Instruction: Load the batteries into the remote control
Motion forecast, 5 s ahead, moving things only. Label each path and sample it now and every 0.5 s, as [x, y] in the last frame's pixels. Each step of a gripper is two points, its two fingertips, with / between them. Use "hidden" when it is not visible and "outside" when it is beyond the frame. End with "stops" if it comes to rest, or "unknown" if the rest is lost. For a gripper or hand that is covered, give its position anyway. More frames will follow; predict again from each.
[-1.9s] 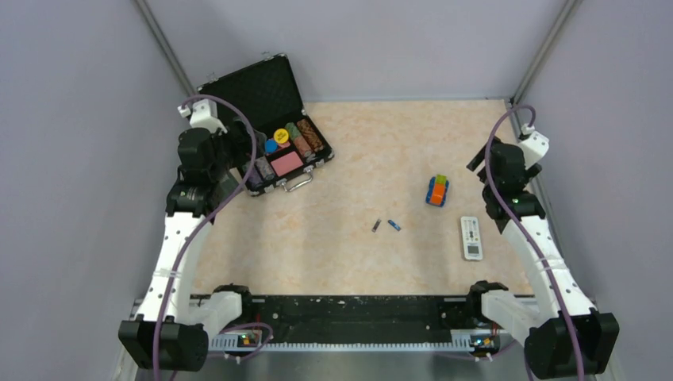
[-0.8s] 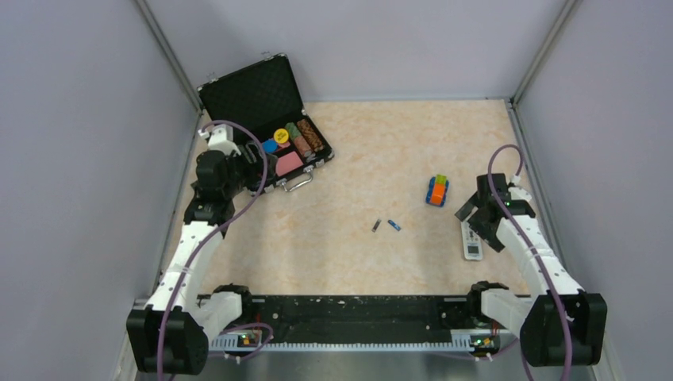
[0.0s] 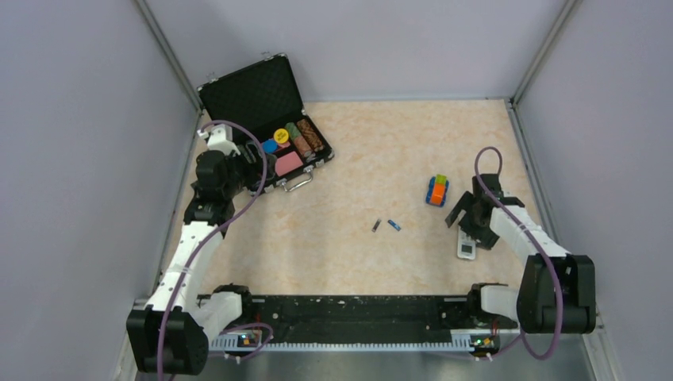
white remote control: [467, 238] [461, 234] [426, 213] [346, 196] [318, 187] [311, 185] [306, 187] [299, 190] [295, 190] [293, 190] [299, 184]
robot's left gripper: [248, 165]/[274, 157] [247, 165]/[273, 158] [248, 167]/[273, 161] [292, 157]/[306, 162] [305, 165]/[312, 163] [309, 163]/[312, 161] [302, 168]/[309, 163] [290, 180]/[298, 169] [283, 184]/[291, 171] [283, 184]/[290, 171] [276, 176]/[291, 168]
robot's right gripper: [451, 227]/[476, 244] [459, 234]/[472, 241] [418, 198]/[430, 204] [332, 193]/[337, 191] [309, 187]/[311, 185] [304, 186]/[306, 186] [299, 182]/[307, 182] [297, 200]/[312, 192] [299, 201]/[304, 197] stops

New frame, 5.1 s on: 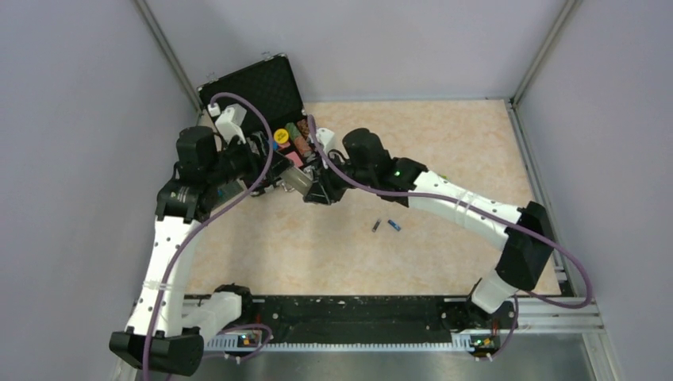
white remote control: [301, 182] [301, 191] [303, 197] [307, 200] [303, 175] [290, 142] [284, 139] [291, 152] [300, 155] [308, 172] [312, 170]
grey battery cover: [310, 190] [313, 199] [316, 204] [319, 207] [320, 177] [305, 138] [299, 134] [303, 143] hidden [303, 187] [309, 186]
robot's left gripper: [274, 163]/[292, 162] [289, 169]/[303, 190] [301, 187]/[304, 206] [306, 194]/[306, 199] [293, 168]/[297, 173] [283, 143]/[288, 148] [282, 138]/[287, 144] [287, 152]/[302, 166] [305, 161]/[314, 169] [314, 167]/[319, 171] [318, 172]/[322, 174]
robot's right gripper: [304, 198]/[307, 194] [314, 215]/[315, 211] [317, 217]/[318, 212] [320, 218]/[320, 213] [324, 175]/[344, 160] [305, 129]/[319, 149] [291, 125]/[295, 138] [295, 134]/[304, 142] [290, 142]/[302, 144] [299, 161]/[312, 162] [302, 160]/[326, 164]

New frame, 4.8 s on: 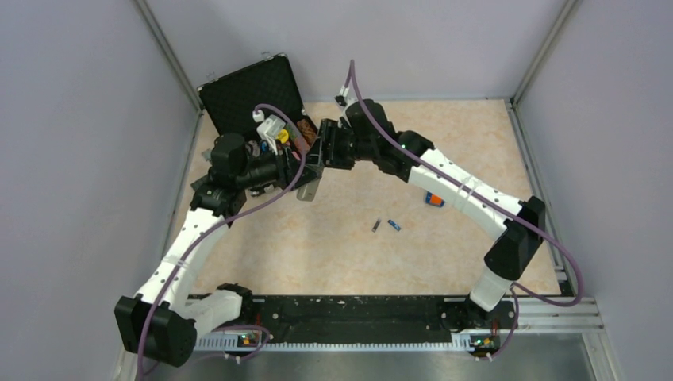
white remote control: [311, 174] [312, 164] [308, 153] [306, 153] [305, 164] [306, 171] [309, 174] [311, 177] [312, 175] [312, 170] [313, 165]
grey battery cover: [308, 188] [312, 180] hidden hidden hidden hidden hidden [323, 186] [324, 183] [326, 174] [328, 165]
robot's left gripper: [316, 171]/[321, 174] [316, 163]/[320, 164] [309, 151]/[314, 149] [308, 150]/[312, 148] [305, 153]/[314, 150] [312, 164]/[322, 164] [312, 174]/[321, 174] [309, 173]/[316, 172] [312, 173]/[316, 172] [311, 169]/[314, 168] [305, 161]/[309, 161]
robot's right gripper: [303, 162]/[317, 164] [323, 163]/[344, 162] [302, 180]/[327, 169] [301, 175]/[315, 170] [303, 187]/[314, 176] [317, 200]/[323, 184] [322, 196]/[328, 179] [329, 199]/[333, 182] [329, 199]/[336, 178] [353, 177]/[366, 165] [334, 168]/[341, 170]

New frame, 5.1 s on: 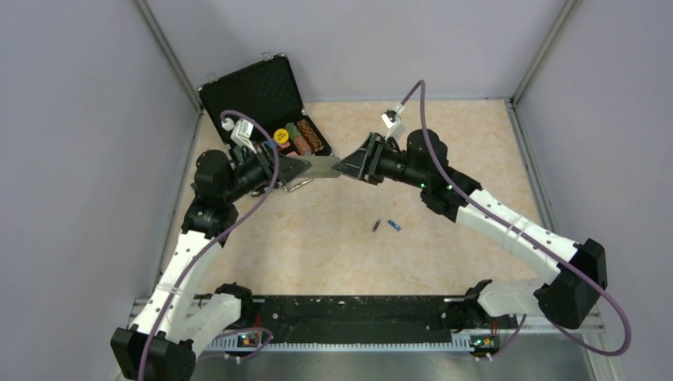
white remote control: [313, 166] [314, 168] [314, 168] [313, 167] [313, 170] [316, 189] [325, 229] stops
grey battery cover: [328, 166] [329, 168] [329, 169] [328, 168] [327, 171] [329, 190] [336, 232] stops
robot's left gripper: [306, 162]/[309, 162] [307, 164]/[310, 163] [307, 164]/[310, 164] [306, 163]/[309, 162] [305, 167]/[308, 166] [310, 181]/[314, 180] [319, 227]/[322, 225] stops
robot's right gripper: [333, 166]/[338, 168] [330, 167]/[336, 169] [331, 165]/[338, 167] [329, 164]/[335, 166] [333, 166]/[339, 168] [335, 174]/[341, 176] [349, 216]/[355, 217] [336, 230]/[343, 231] stops

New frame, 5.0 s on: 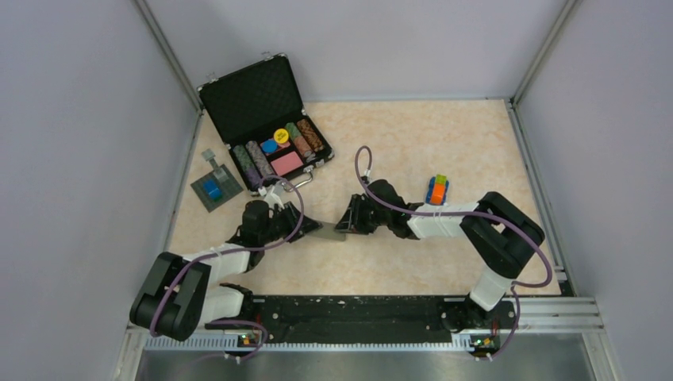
white remote control: [325, 231] [325, 231] [325, 230] [324, 229] [323, 228] [322, 227] [321, 226] [320, 223] [318, 221] [313, 220] [321, 216]
grey battery cover: [335, 233] [335, 233] [335, 232] [334, 231] [333, 230] [332, 229] [331, 229] [336, 222] [342, 214] hidden [394, 212]
robot's left gripper: [317, 227]/[321, 225] [317, 227]/[321, 225] [317, 227]/[321, 225] [316, 226]/[320, 224] [316, 225]/[320, 223] [315, 223]/[318, 221] [314, 222]/[318, 219] [313, 221]/[317, 218] [312, 218]/[316, 216] [305, 216]/[310, 213] [316, 208]/[321, 208]
robot's right gripper: [335, 228]/[340, 229] [336, 227]/[341, 229] [337, 229]/[342, 230] [335, 227]/[341, 229] [334, 226]/[339, 228] [332, 224]/[336, 226] [332, 223]/[335, 225] [332, 221]/[335, 223] [331, 206]/[336, 208] [344, 202]/[352, 202] [342, 216]/[358, 205]

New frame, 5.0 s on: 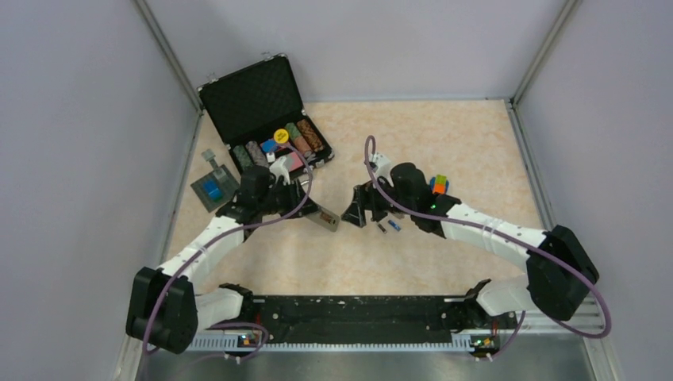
white remote control: [321, 216] [329, 224] [330, 232] [327, 234] [325, 223] [320, 208] [316, 206] [311, 207] [308, 214] [308, 221] [306, 213]
robot's left gripper: [315, 209]/[320, 208] [328, 214]/[330, 216] [327, 221]/[329, 222] [327, 226]/[327, 227] [328, 207]/[330, 210] [326, 191]/[327, 192] [316, 182]/[318, 182] [310, 190]/[314, 190] [306, 195]/[311, 194] [308, 204]/[313, 202] [306, 196]/[311, 195]
robot's right gripper: [342, 216]/[359, 206] [343, 228]/[352, 209] [346, 228]/[354, 212] [336, 249]/[337, 241] [326, 232]/[326, 230] [322, 215]/[322, 214] [319, 210]/[320, 209] [332, 203]/[340, 200] [370, 217]/[379, 214] [377, 224]/[384, 220] [376, 223]/[379, 221]

